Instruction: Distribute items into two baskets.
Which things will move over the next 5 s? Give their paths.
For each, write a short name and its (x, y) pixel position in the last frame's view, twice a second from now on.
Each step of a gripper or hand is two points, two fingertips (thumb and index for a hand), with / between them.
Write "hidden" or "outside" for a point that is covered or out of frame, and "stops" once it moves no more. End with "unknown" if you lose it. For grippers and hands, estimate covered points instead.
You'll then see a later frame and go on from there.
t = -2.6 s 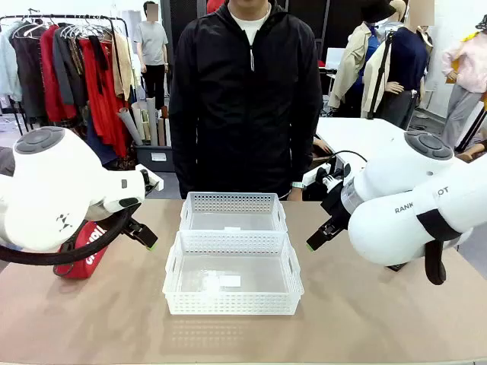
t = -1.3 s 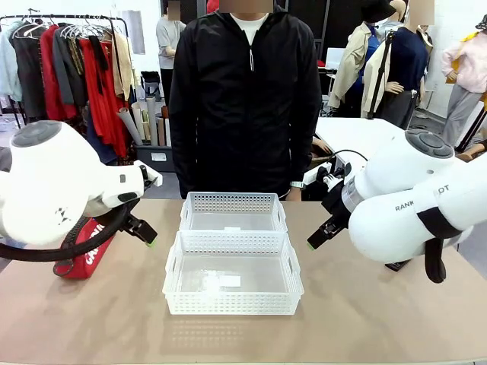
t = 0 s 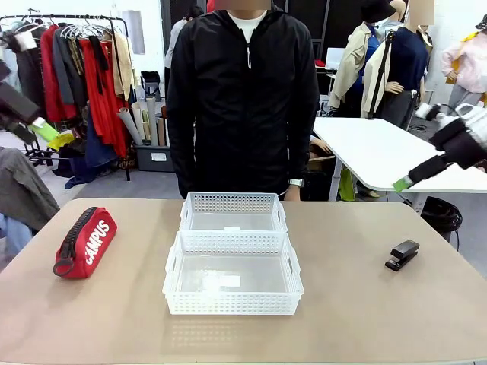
hand on the left: outside (207, 204)/(201, 214) (232, 155)/(234, 163) (200, 169)/(187, 175) (169, 182)/(140, 188) (149, 191)/(111, 197) (148, 193)/(110, 199) (148, 192)/(111, 199) (150, 192)/(113, 199) (152, 192)/(115, 198) (153, 190)/(116, 196)
robot's left gripper: (57, 140)/(39, 142) (8, 159)/outside outside outside (1, 156)/outside (1, 156)/outside (1, 156)/outside (9, 156)/outside (50, 162)/(22, 157) (62, 181)/(32, 175) (70, 202)/(41, 197)
robot's right gripper: (403, 186)/(392, 189) (425, 180)/(419, 177) (441, 166)/(436, 163) (447, 167)/(444, 163) stops

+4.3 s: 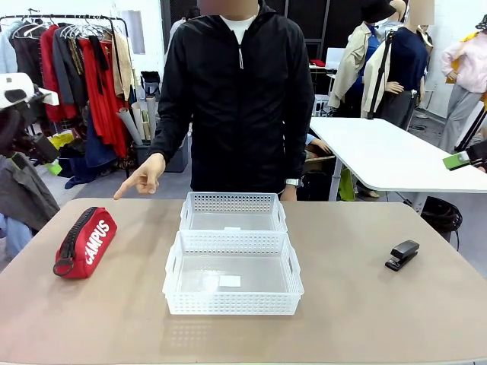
red CAMPUS pencil case: (86, 243) (86, 243) (86, 243) (86, 243) (86, 243) (86, 243) (85, 243) (84, 243) (84, 243) (84, 243) (90, 224)
hand on the left: (151, 192)/(115, 198) (152, 191)/(116, 197) (153, 189)/(117, 196) (154, 189)/(119, 194) (154, 189)/(119, 194) (154, 189)/(119, 195) (154, 188)/(119, 195) (154, 187)/(119, 194) (159, 183)/(128, 191) (180, 173)/(168, 178) (190, 204)/(183, 212)
robot's left gripper: (56, 172)/(26, 166) (70, 193)/(40, 188) (72, 217)/(42, 213) (82, 221)/(53, 219) (90, 228)/(64, 226) (95, 240)/(70, 236) (93, 242)/(80, 240) (88, 241)/(86, 241) (88, 241)/(86, 241) (89, 241)/(87, 241) (94, 229)/(92, 229)

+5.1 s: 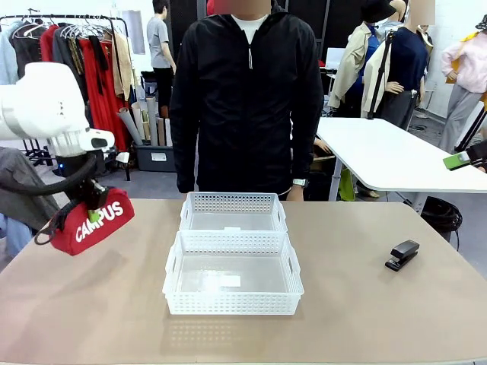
red CAMPUS pencil case: (91, 221) (83, 198) (80, 192) (78, 189) (76, 186) (76, 186) (76, 186) (76, 186) (76, 186) (79, 185) (83, 185)
hand on the left: (192, 210)/(186, 218) outside outside outside (210, 199)/(204, 210) (228, 177)/(219, 187) (250, 148)/(237, 159) (251, 160)/(237, 176) (249, 170)/(235, 186) stops
robot's left gripper: (95, 223)/(93, 223) (89, 196)/(87, 196) (83, 187)/(81, 186) stops

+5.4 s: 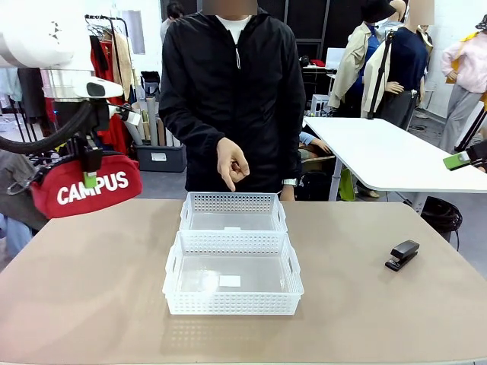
red CAMPUS pencil case: (85, 185) (114, 181) (142, 176) (154, 176) (136, 177) (96, 186) (87, 188) stops
hand on the left: (247, 174)/(234, 191) (250, 175)/(237, 191) (253, 175)/(240, 191) (243, 82)/(218, 54) (231, 71)/(200, 34) (222, 74)/(190, 40) (220, 74)/(190, 41) (222, 76)/(195, 45) (227, 91)/(205, 67) (236, 144)/(217, 146) (246, 197)/(228, 225)
robot's left gripper: (93, 186)/(91, 185) (130, 182)/(129, 181) (145, 178)/(144, 177) (157, 177)/(157, 176) (154, 179)/(153, 178) (86, 188)/(86, 187) (93, 191)/(92, 189) stops

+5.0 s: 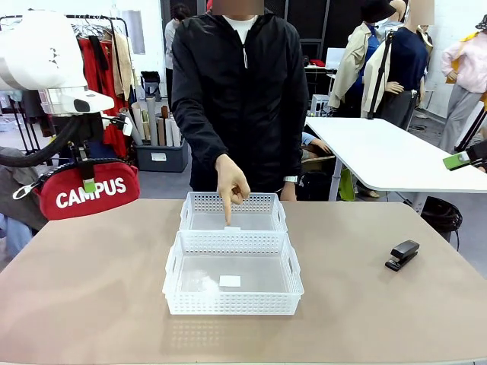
red CAMPUS pencil case: (88, 189) (84, 194) (79, 201) (84, 211) (103, 221) (126, 224) (148, 225) (171, 226) (194, 227) (216, 230) (226, 234)
hand on the right: (281, 208)/(285, 218) (279, 208)/(284, 217) (279, 208)/(284, 217) (282, 210)/(286, 220) (289, 211)/(294, 221) stops
robot's left gripper: (92, 190)/(91, 189) (92, 192)/(92, 191) (83, 202)/(83, 201) (88, 212)/(89, 211) (105, 222)/(106, 220) (128, 226)/(129, 224) (149, 226)/(150, 224) (176, 225)/(177, 223) (196, 229)/(197, 227) (220, 230)/(220, 228) (228, 234)/(228, 232)

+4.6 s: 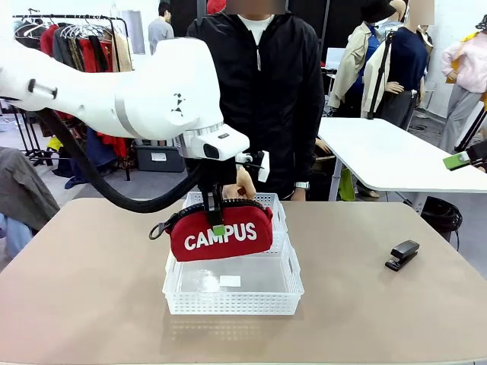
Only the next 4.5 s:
red CAMPUS pencil case: (220, 230) (228, 235) (232, 253) (234, 268) (233, 278) (232, 280) stops
robot's left gripper: (222, 231)/(222, 229) (230, 236)/(230, 234) (234, 252)/(234, 250) (236, 268)/(236, 266) (235, 280)/(235, 278) (235, 281)/(235, 278) (235, 268)/(235, 254) (228, 254)/(228, 232) stops

